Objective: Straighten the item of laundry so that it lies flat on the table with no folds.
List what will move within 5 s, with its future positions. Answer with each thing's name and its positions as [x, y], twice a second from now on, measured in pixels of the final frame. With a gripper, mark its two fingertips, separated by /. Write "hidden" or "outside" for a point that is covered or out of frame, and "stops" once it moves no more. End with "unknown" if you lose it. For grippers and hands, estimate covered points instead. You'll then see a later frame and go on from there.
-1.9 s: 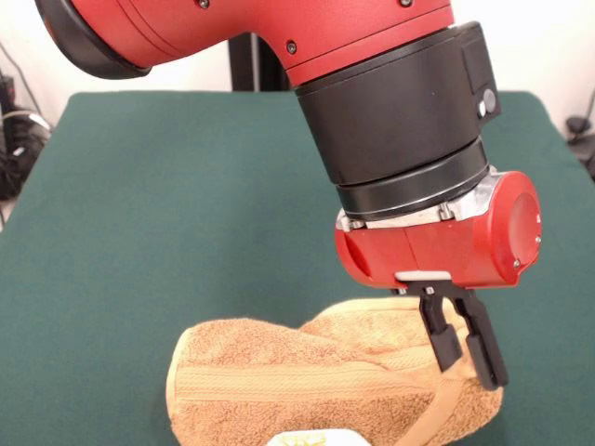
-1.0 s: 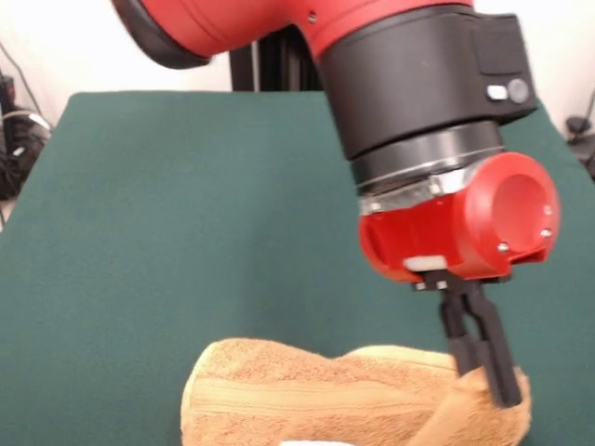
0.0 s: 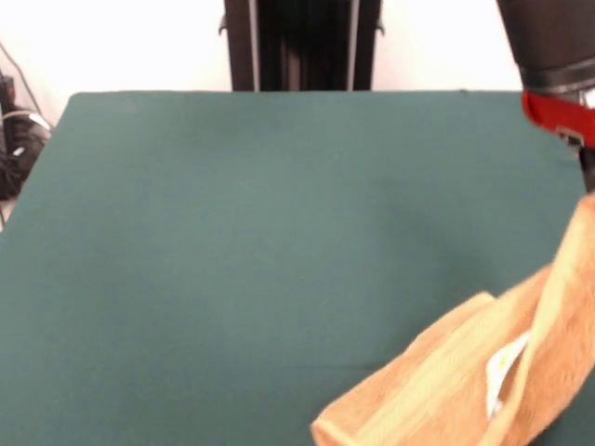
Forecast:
orange towel: [493, 376] [443, 307] [365, 244] [245, 214] [180, 229] [163, 239] [166, 239] [167, 239] [165, 237] [164, 232] [154, 219]
black two-finger gripper: [593, 216]/[593, 200] [499, 128]/[494, 113] [369, 52]/[364, 39] [203, 17]/[204, 7] [49, 96]/[49, 84] [27, 197]/[20, 180] [72, 219]/[62, 199] [96, 229]/[85, 207] [85, 207]/[75, 186] [86, 154]/[76, 139] [91, 90]/[80, 77]

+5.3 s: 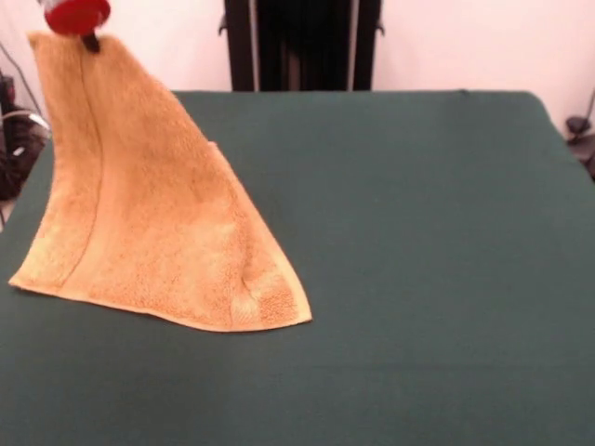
orange towel: [149, 212] [143, 224] [152, 244] stops
black two-finger gripper: [94, 51]/[83, 39] [67, 34]/[43, 4] [37, 47]/[13, 11] [22, 74]/[2, 35] [0, 132]/[0, 92] [35, 214]/[25, 173] [93, 277]/[66, 234] [127, 291]/[98, 248] [135, 309]/[106, 267] [137, 311]/[112, 274] [116, 294]/[96, 260]

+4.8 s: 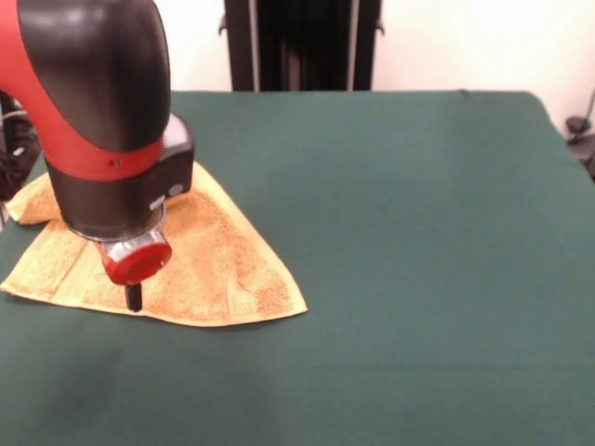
black two-finger gripper: [135, 309]/[113, 276] [87, 271]/[69, 236] [81, 225]/[59, 183] [78, 216]/[58, 175] [85, 214]/[64, 173] [102, 229]/[82, 190] [119, 260]/[99, 223] [132, 290]/[114, 256] [133, 302]/[114, 270] [131, 304]/[114, 271] [126, 311]/[108, 277]

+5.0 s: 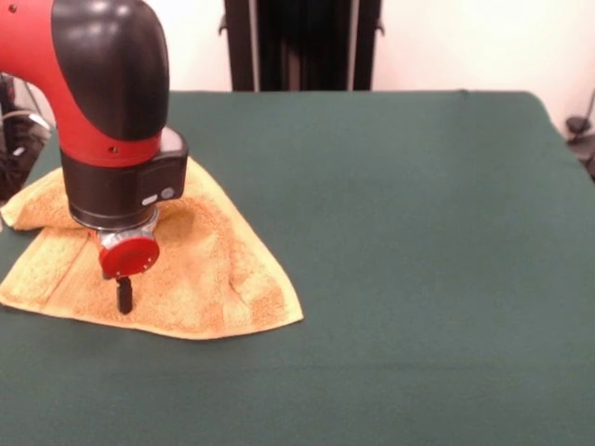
orange towel: [149, 255] [139, 277] [130, 305] [126, 336] [135, 351] stops
black two-finger gripper: [125, 312]/[108, 278] [111, 344]/[94, 308] [87, 387]/[75, 343] [83, 428]/[71, 379] [141, 418]/[117, 387] [190, 265]/[153, 232] [117, 223]/[83, 184] [72, 245]/[43, 205] [93, 277]/[66, 239] [141, 283]/[114, 247] [169, 302]/[144, 266]

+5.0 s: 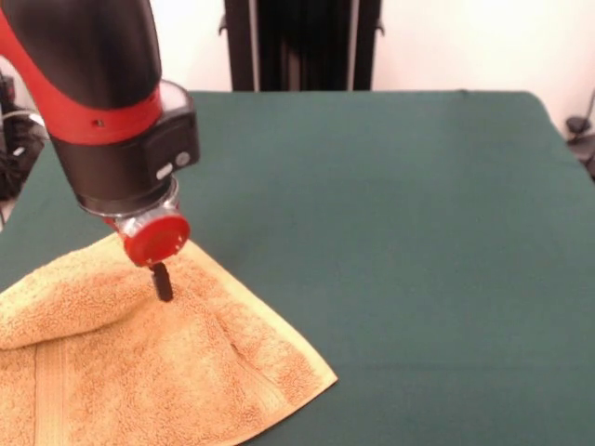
black two-finger gripper: [166, 300]/[141, 265] [192, 316]/[169, 280] [192, 316]/[169, 280] [184, 304]/[162, 267] [154, 260]/[136, 224] [141, 233]/[125, 196] [150, 230]/[135, 194] [162, 251]/[149, 216] [171, 271]/[158, 237] [175, 275]/[162, 241] [173, 239]/[164, 205]

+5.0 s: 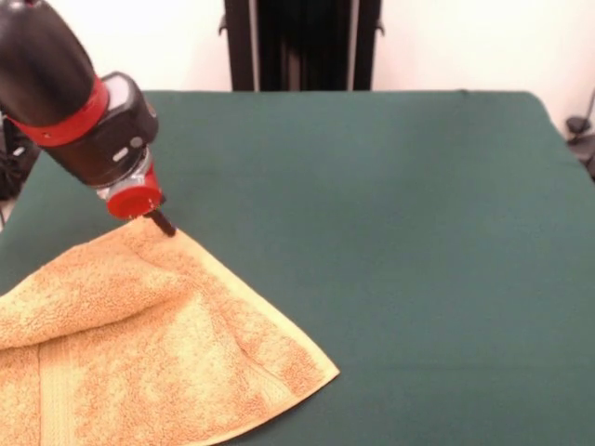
orange towel: [137, 348] [137, 348] [137, 348] [137, 348] [137, 348] [137, 349] [136, 348] [133, 343] [128, 333] stops
black two-finger gripper: [173, 234]/[164, 201] [173, 220]/[165, 186] [178, 201]/[168, 168] [157, 176]/[146, 142] [122, 202]/[114, 166] [109, 269]/[104, 235] [111, 276]/[106, 243] [130, 257]/[123, 224] [174, 198]/[163, 163] [172, 196]/[161, 160] [175, 192]/[164, 157]

